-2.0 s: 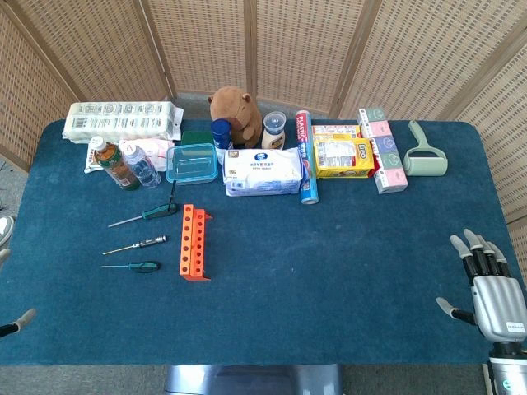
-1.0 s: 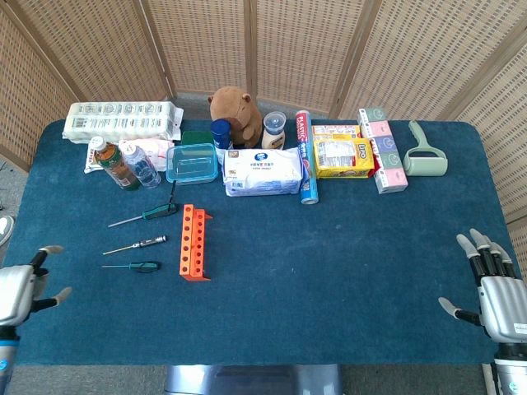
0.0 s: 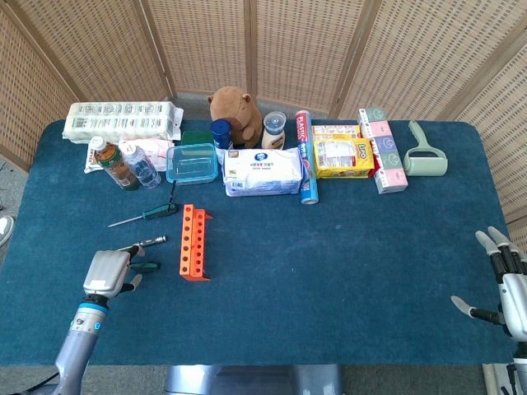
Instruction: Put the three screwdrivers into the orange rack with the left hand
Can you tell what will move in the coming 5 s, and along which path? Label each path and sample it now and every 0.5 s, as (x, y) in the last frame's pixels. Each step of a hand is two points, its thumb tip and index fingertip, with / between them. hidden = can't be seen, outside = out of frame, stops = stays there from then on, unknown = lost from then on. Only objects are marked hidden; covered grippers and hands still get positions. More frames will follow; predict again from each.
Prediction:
small green-handled screwdriver: (137, 267) (137, 267) (137, 267) (135, 266) (130, 265) (130, 274) (134, 280) (159, 274) (169, 272) (172, 270) (171, 268)
left robot hand: (141, 276)/(143, 253) (148, 276)/(150, 255) (152, 273)/(153, 258) (150, 272)/(152, 259) (142, 271)/(146, 258) (139, 281)/(144, 266) (135, 288)/(141, 271) (157, 283)/(163, 265) (165, 280)/(172, 264) (168, 278)/(174, 261) (167, 276)/(173, 260)
right robot hand: (451, 297)/(477, 232) (455, 295)/(482, 231) (456, 295)/(484, 230) (455, 295)/(482, 230) (451, 298)/(477, 233) (445, 300)/(468, 235) (439, 304)/(457, 239) (440, 304)/(459, 238) (443, 303)/(463, 238) (445, 301)/(466, 237) (447, 301)/(469, 236)

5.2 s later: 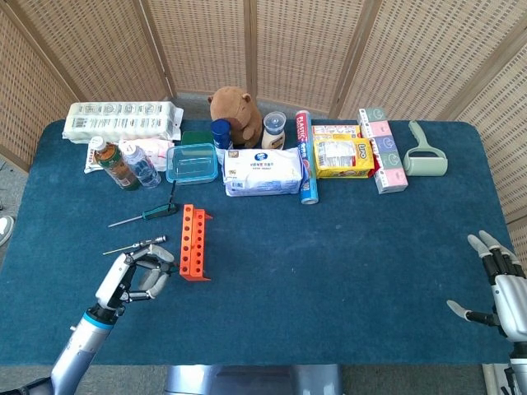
small green-handled screwdriver: (170, 267) (175, 267) (174, 267) (175, 266) (178, 266) (179, 266) (181, 268) (181, 268) (183, 267) stops
left robot hand: (166, 275)/(173, 259) (170, 276)/(176, 259) (169, 273)/(175, 258) (170, 272)/(176, 257) (172, 271)/(178, 255) (173, 271)/(179, 256) (177, 274)/(179, 257) (180, 283)/(179, 258) (175, 284)/(166, 239) (164, 281)/(150, 222) (138, 264)/(127, 228)

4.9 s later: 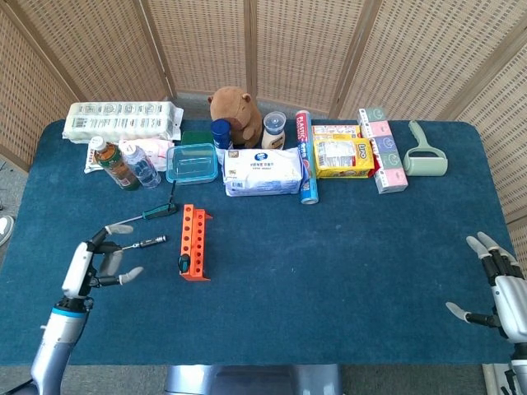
left robot hand: (142, 268)/(133, 229) (120, 248)/(107, 226) (131, 249)/(119, 230) (139, 253)/(126, 222) (151, 252)/(142, 228) (154, 247)/(150, 231) (157, 246)/(153, 232) (160, 247)/(157, 235) stops
right robot hand: (446, 303)/(468, 238) (447, 303)/(469, 238) (449, 302)/(471, 236) (449, 301)/(471, 236) (449, 301)/(471, 236) (449, 301)/(471, 236) (449, 301)/(472, 235) (451, 300)/(474, 235) stops

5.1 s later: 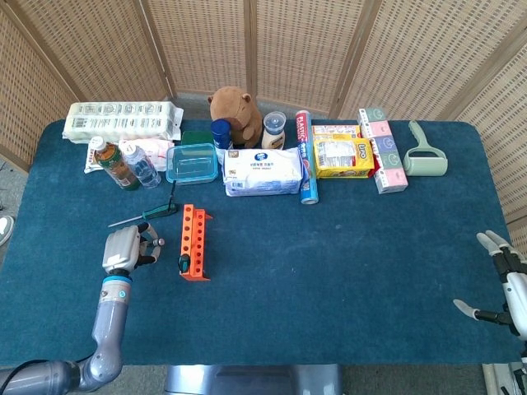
black and silver screwdriver: (142, 244) (145, 245) (148, 250) (150, 258) (158, 261) (166, 258) (169, 254) (173, 250) (176, 250) (179, 252) (181, 253)
left robot hand: (159, 246)/(156, 237) (152, 248)/(151, 237) (145, 255)/(143, 243) (143, 264)/(143, 251) (151, 267)/(151, 254) (160, 264)/(160, 251) (163, 258)/(163, 246) (168, 251)/(168, 239) (173, 250)/(173, 239) (176, 251)/(176, 240) (177, 252)/(178, 241)

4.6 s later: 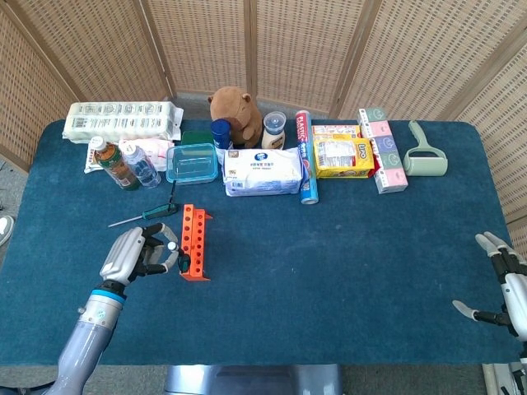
left robot hand: (176, 252)/(176, 241) (178, 253)/(179, 241) (176, 250)/(179, 240) (176, 251)/(180, 232) (167, 247)/(168, 219) (136, 232)/(129, 200) (125, 216)/(117, 198) (134, 212)/(127, 196) (144, 215)/(136, 199) (154, 216)/(146, 201) (162, 217)/(154, 202)

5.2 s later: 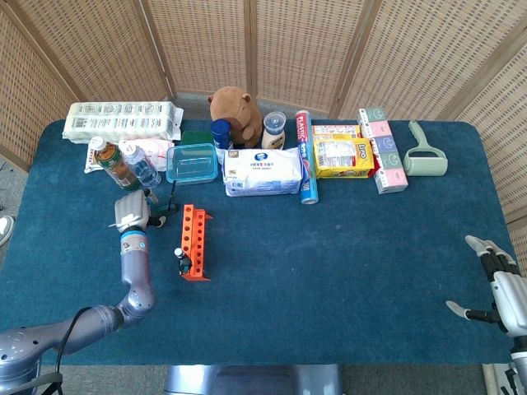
large green screwdriver with strap: (151, 214) (151, 214) (151, 213) (151, 210) (139, 202) (140, 203) (157, 214) (175, 227) (176, 227) (172, 224) (171, 222)
left robot hand: (165, 217)/(156, 202) (169, 217)/(162, 202) (168, 215)/(163, 203) (166, 211)/(162, 199) (153, 204)/(150, 190) (151, 207)/(148, 191) (161, 223)/(161, 203) (174, 237)/(176, 217) (175, 237)/(177, 218) (171, 233)/(173, 214) (170, 230)/(171, 211)

